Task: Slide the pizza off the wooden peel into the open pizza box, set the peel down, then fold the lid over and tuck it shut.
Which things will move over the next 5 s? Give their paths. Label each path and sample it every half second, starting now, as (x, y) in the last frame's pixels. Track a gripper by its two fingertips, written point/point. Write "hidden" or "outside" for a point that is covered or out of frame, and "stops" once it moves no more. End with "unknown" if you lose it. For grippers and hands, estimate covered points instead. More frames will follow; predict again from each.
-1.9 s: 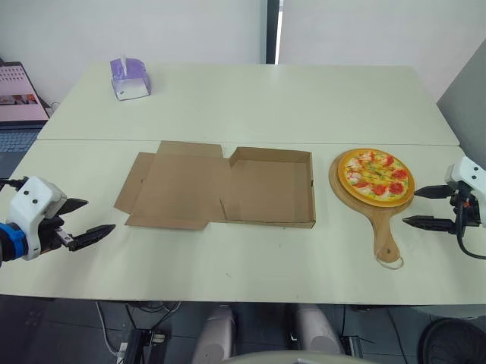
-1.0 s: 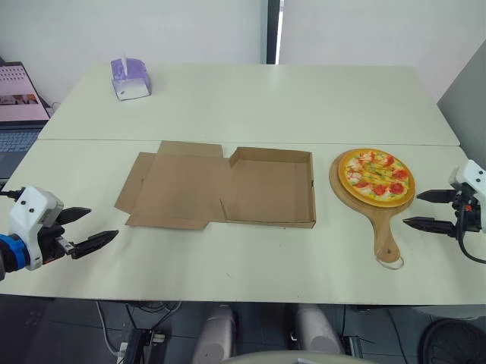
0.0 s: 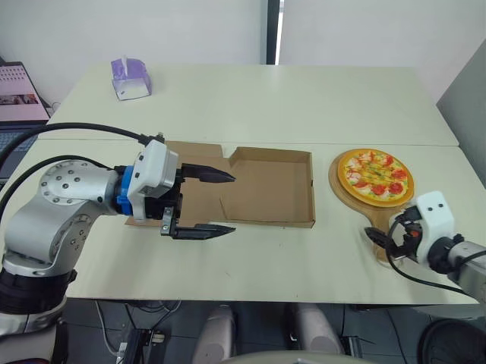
round pizza: (376, 177) (376, 177) (367, 163) (335, 148) (295, 138) (281, 151) (265, 180) (265, 193) stops
wooden pizza peel: (372, 195) (372, 195) (363, 181) (336, 164) (301, 150) (291, 155) (295, 135) (339, 110) (357, 164) (359, 179) (360, 180)
left gripper: (235, 179)/(235, 229) (257, 175)/(255, 227) (242, 166)/(245, 215) (215, 163)/(224, 209) (185, 166)/(201, 208) (182, 170)/(199, 214) (183, 168)/(199, 212) (188, 164)/(205, 209) (225, 174)/(232, 228) (200, 194)/(205, 236) (159, 215)/(162, 241)
right gripper: (387, 224)/(364, 229) (386, 222)/(359, 222) (381, 214)/(365, 214) (367, 190)/(356, 197) (349, 161)/(339, 177) (339, 156)/(334, 173) (344, 137)/(338, 154) (389, 121)/(378, 138) (393, 186)/(381, 196) (361, 190)/(352, 207) (323, 174)/(319, 202)

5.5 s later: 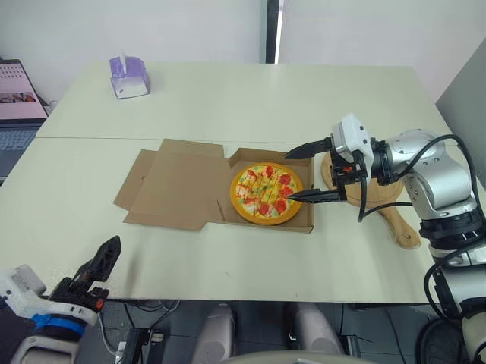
round pizza: (266, 194) (266, 194) (266, 194) (265, 195) (257, 199) (248, 203) (249, 214) (246, 215) (244, 213) (244, 211) (246, 196)
cardboard pizza box: (216, 188) (216, 188) (216, 187) (212, 187) (200, 184) (200, 175) (232, 171) (249, 165) (249, 163) (248, 161) (251, 143)
left gripper: (117, 236)/(120, 246) (129, 213)/(129, 228) (138, 202)/(137, 215) (139, 209)/(139, 212) (125, 202)/(126, 206) (125, 167)/(125, 171) (178, 132)/(177, 135) (209, 111)/(208, 114) (209, 109)/(207, 112) (207, 107)/(206, 110) (211, 91)/(210, 94)
right gripper: (284, 157)/(286, 197) (286, 159)/(289, 200) (287, 160)/(290, 201) (287, 160)/(290, 201) (295, 134)/(289, 158) (294, 167)/(292, 170) (300, 209)/(300, 212) (306, 193)/(305, 200) (318, 125)/(299, 138) (308, 113)/(301, 117) (308, 100)/(305, 102)

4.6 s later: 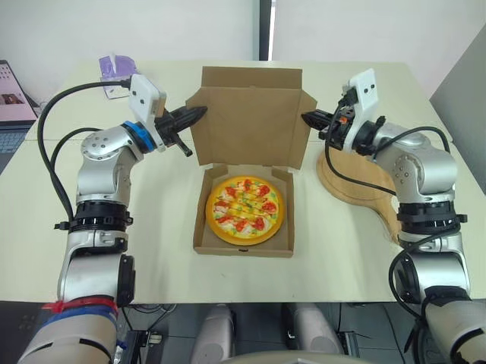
round pizza: (245, 210) (246, 195) (246, 189) (247, 198) (246, 201) (245, 202) stops
cardboard pizza box: (248, 160) (250, 142) (248, 137) (248, 150) (246, 156) (244, 169) (243, 183) (240, 183) (238, 186) stops
left gripper: (207, 107)/(206, 110) (210, 90)/(209, 93) (203, 88)/(202, 92) (203, 103)/(202, 106) (200, 111)/(199, 115) (197, 125)/(195, 128) (193, 142)/(191, 144) (187, 144)/(185, 146) (185, 142)/(183, 144) (186, 143)/(184, 145) (188, 145)/(186, 146)
right gripper: (305, 113)/(301, 115) (308, 100)/(305, 101) (308, 98)/(305, 99) (305, 113)/(302, 113) (300, 124)/(296, 126) (297, 138)/(294, 139) (295, 151)/(292, 152) (289, 148)/(286, 149) (286, 153)/(283, 154) (306, 179)/(286, 186) (324, 118)/(313, 124)

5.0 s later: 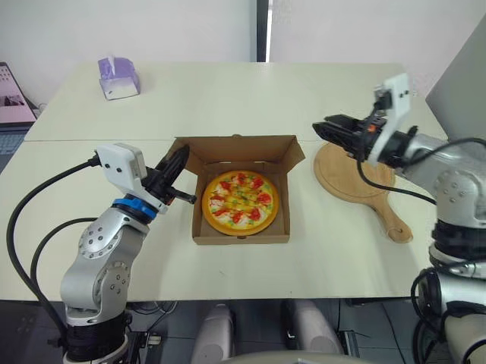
cardboard pizza box: (239, 187) (241, 195) (241, 202) (242, 204) (242, 205) (242, 206) (242, 204) (242, 204) (241, 205) (237, 206) (237, 206)
left gripper: (188, 145)/(186, 146) (192, 160)/(187, 158) (175, 170)/(158, 153) (196, 160)/(185, 147) (234, 186)/(233, 183) (239, 193)/(238, 191) (242, 205)/(241, 202) (240, 212)/(239, 210) (238, 212)/(236, 210) (235, 210)/(234, 207) (236, 208)/(234, 206)
right gripper: (324, 118)/(313, 124) (275, 136)/(273, 140) (273, 165)/(272, 168) (272, 182)/(270, 187) (271, 190)/(270, 209) (270, 194)/(269, 233) (267, 191)/(265, 229) (274, 189)/(268, 226) (299, 184)/(291, 206) (285, 210)/(284, 219) (284, 195)/(281, 226)

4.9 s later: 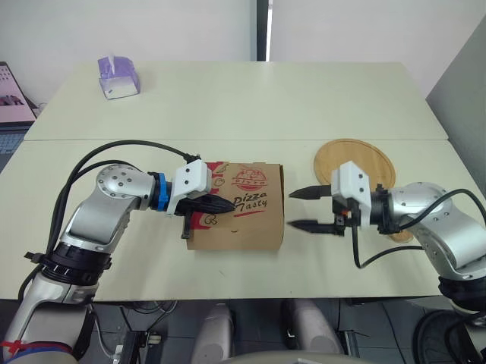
cardboard pizza box: (237, 206) (237, 206) (237, 206) (237, 205) (237, 203) (236, 201) (236, 199) (235, 199) (235, 199) (235, 196) (234, 190)
right gripper: (289, 196)/(287, 223) (266, 193)/(258, 236) (262, 201)/(259, 244) (259, 189)/(253, 231) (257, 184)/(250, 225) (255, 188)/(249, 228) (255, 187)/(248, 226) (255, 187)/(250, 227) (260, 197)/(257, 236) (263, 191)/(258, 230) (262, 174)/(253, 212)

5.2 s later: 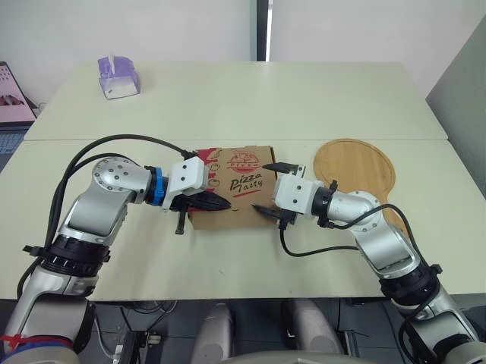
left gripper: (231, 206)/(229, 203) (205, 192)/(203, 189) (200, 187)/(199, 185) (210, 183)/(209, 181) (215, 179)/(213, 176) (215, 178)/(214, 175) (216, 178)/(215, 176) (217, 180)/(216, 178) (218, 191)/(217, 189) (217, 197)/(216, 195) (217, 198)/(215, 196)
right gripper: (262, 167)/(251, 205) (267, 182)/(263, 222) (266, 190)/(264, 230) (260, 181)/(258, 220) (263, 177)/(260, 216) (265, 176)/(263, 215) (262, 171)/(260, 211) (260, 168)/(258, 207) (261, 168)/(256, 207) (266, 168)/(260, 210) (287, 172)/(283, 191)

